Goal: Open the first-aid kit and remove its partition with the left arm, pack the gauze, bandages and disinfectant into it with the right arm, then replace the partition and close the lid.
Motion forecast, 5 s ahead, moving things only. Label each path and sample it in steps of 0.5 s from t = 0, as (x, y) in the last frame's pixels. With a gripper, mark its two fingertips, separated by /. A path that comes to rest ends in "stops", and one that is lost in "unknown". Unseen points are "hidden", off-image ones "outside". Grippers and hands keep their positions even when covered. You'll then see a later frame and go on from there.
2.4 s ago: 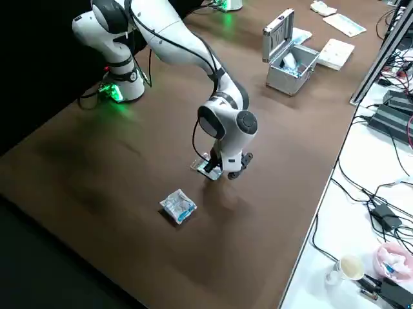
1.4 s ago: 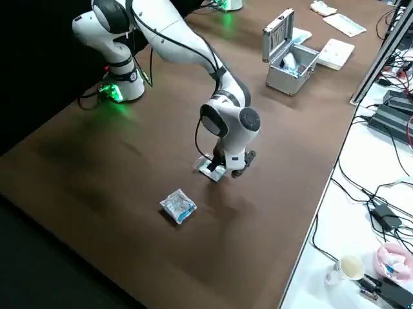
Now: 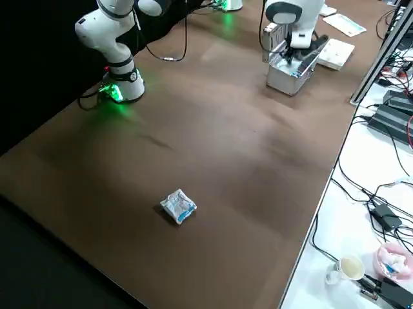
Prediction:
flat clear-wrapped bandage packet: (292, 66) (299, 58) (303, 55) (301, 60) (298, 63) (296, 67) hidden hidden hidden hidden (296, 69)
left gripper: (288, 63)/(292, 60) (295, 56)/(299, 53) (298, 53)/(302, 50) (296, 57)/(300, 54) (294, 60)/(301, 56) (293, 63)/(303, 57) (288, 69)/(299, 61) (282, 75)/(293, 65) (260, 103)/(271, 93) (223, 151)/(234, 139) (196, 186)/(207, 173)

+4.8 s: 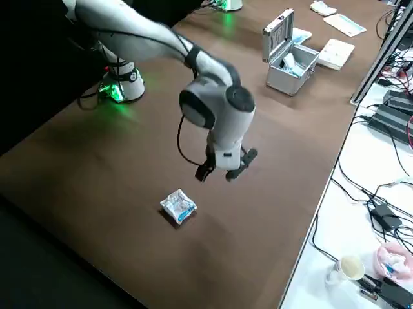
white and blue gauze packet: (178, 206) (178, 206) (178, 207) (186, 199) (200, 188) (214, 176) (246, 128) (273, 88) (291, 68) (300, 58) (298, 61)
left gripper: (201, 180)/(212, 167) (189, 194)/(200, 182) (177, 208)/(188, 197) (181, 206)/(190, 196) (195, 194)/(203, 185) (209, 181)/(215, 175) (243, 133)/(248, 127) (272, 91)/(276, 86) (289, 68)/(293, 64) (298, 55)/(303, 51) (296, 56)/(304, 50)

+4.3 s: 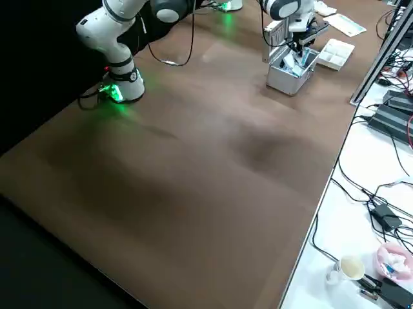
left gripper: (299, 55)/(302, 52) (297, 56)/(303, 51) (295, 56)/(305, 49) (292, 58)/(305, 49) (287, 65)/(299, 55) (281, 72)/(294, 61) (273, 78)/(287, 66) (264, 82)/(279, 69) (256, 79)/(272, 65) (248, 75)/(264, 60) (238, 64)/(255, 49)
right gripper: outside outside outside outside outside outside outside (335, 33)/(340, 27) (333, 40)/(337, 34) (331, 47)/(336, 40) (331, 49)/(335, 43)

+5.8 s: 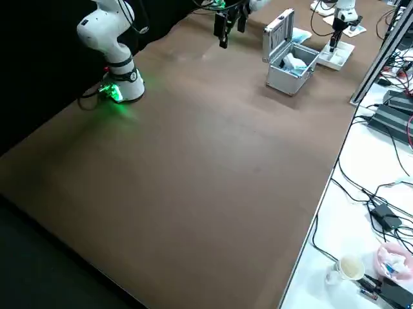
white partition tray: (336, 54) (336, 54) (336, 54) (336, 54) (341, 45) (347, 33) (347, 22) (343, 14) (335, 19) (326, 24) (319, 32)
right gripper: (331, 52)/(335, 48) (332, 52)/(334, 49) (332, 51)/(335, 49) (333, 51)/(335, 48) (337, 42)/(339, 40) (343, 30)/(345, 27) (342, 19)/(344, 16) (338, 11)/(340, 9) (330, 16)/(332, 13) (323, 21)/(325, 18) (316, 29)/(318, 27)

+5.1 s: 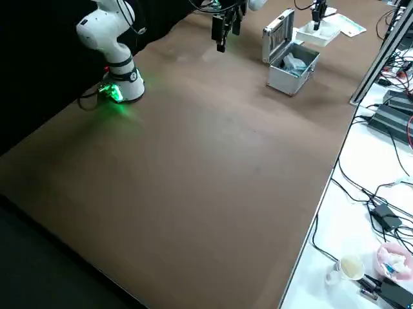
white partition tray: (318, 33) (314, 40) (311, 42) (309, 44) (307, 46) (306, 48) (303, 48) (301, 50) (299, 53) (297, 56) (297, 56)
right gripper: (316, 30)/(318, 28) (311, 36)/(313, 33) (308, 39)/(310, 36) (306, 41)/(308, 38) (304, 42)/(306, 40) (302, 44)/(304, 41) (300, 44)/(302, 42) (298, 46)/(300, 44) (296, 49)/(298, 47) stops

